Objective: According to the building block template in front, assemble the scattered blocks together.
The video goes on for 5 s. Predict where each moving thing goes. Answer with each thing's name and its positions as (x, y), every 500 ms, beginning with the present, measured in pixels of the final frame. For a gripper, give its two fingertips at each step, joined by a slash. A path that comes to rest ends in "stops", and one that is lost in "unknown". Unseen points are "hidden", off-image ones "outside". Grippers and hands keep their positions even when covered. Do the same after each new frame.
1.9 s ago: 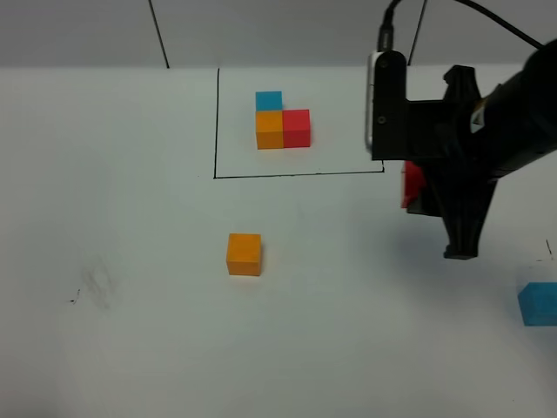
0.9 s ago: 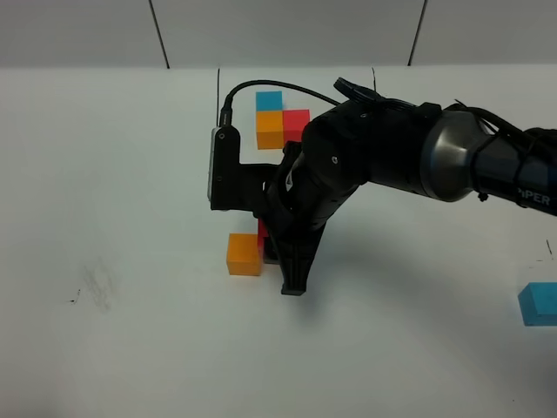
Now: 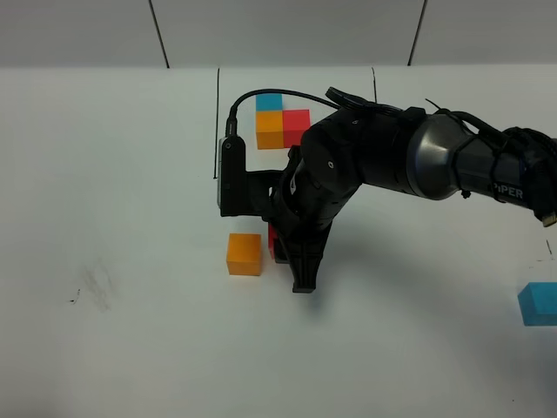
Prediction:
red block: (285, 239) (279, 239) (274, 240) (270, 242) (270, 245) (272, 248) (274, 251) (275, 255) stops
black robot gripper: (282, 259)/(285, 223) (277, 258)/(279, 222) (272, 260)/(275, 224) (267, 262)/(270, 226) (268, 264)/(270, 229) (269, 267)/(272, 232) (271, 269)/(274, 234) (273, 275)/(275, 240) stops

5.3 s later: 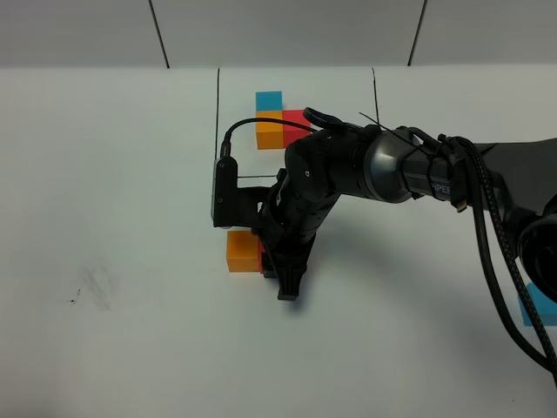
blue block: (540, 304) (540, 304) (540, 304) (540, 304) (540, 304) (540, 304) (540, 304) (540, 304) (540, 304) (535, 304) (517, 270)
black robot gripper: (271, 273)/(274, 237) (269, 285)/(276, 222) (285, 252)/(294, 192) (333, 215)/(345, 159) (415, 226)/(436, 177) (465, 254)/(488, 212) (516, 283)/(540, 247) (532, 303)/(555, 269) (520, 315)/(555, 286) (516, 314)/(553, 295) (502, 278)/(535, 264)

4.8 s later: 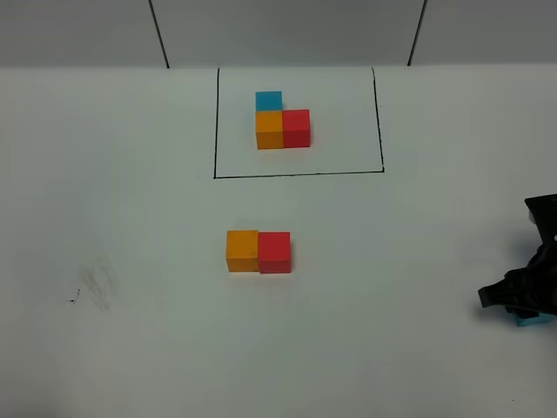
blue block: (532, 304) (486, 226) (402, 170) (301, 164) (249, 175) (245, 187) (248, 190) (256, 203) (254, 204) (250, 208) (245, 214)
black robot gripper: (518, 311)/(550, 298) (471, 235)/(504, 221) (389, 179)/(420, 166) (287, 175)/(319, 160) (234, 182)/(267, 175) (228, 191)/(262, 190) (230, 194)/(266, 194) (237, 205)/(273, 205) (236, 206)/(271, 207) (231, 210)/(268, 211) (225, 216)/(263, 216)

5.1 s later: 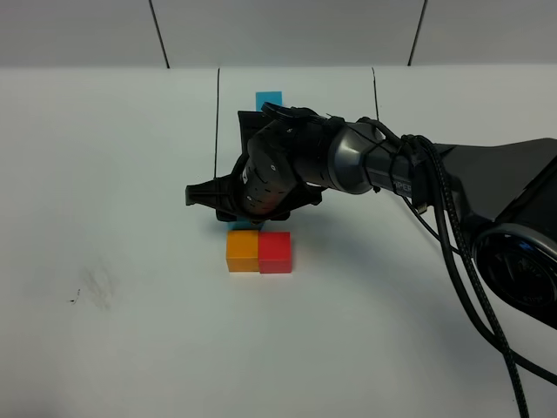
blue block: (245, 215) (247, 216) (249, 217) (251, 218) (255, 219) (243, 222) (239, 224) stops
black robot gripper: (225, 217)/(262, 217) (227, 218)/(264, 218) (229, 219)/(267, 219) (231, 220)/(269, 220) (235, 222)/(272, 220) (224, 222)/(260, 222) (220, 224)/(256, 224) (221, 226)/(258, 226) (222, 229)/(259, 226) (215, 231)/(266, 222) (202, 234)/(280, 217)

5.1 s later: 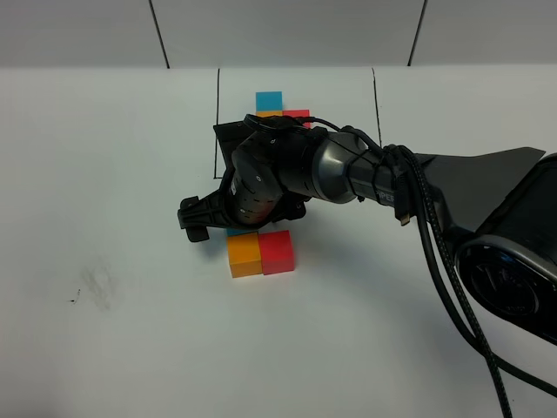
black robot gripper: (199, 235)/(284, 215) (211, 236)/(293, 215) (209, 204)/(293, 182) (274, 192)/(346, 182) (339, 180)/(398, 181) (405, 169)/(450, 181) (501, 206)/(531, 223) outside outside outside outside

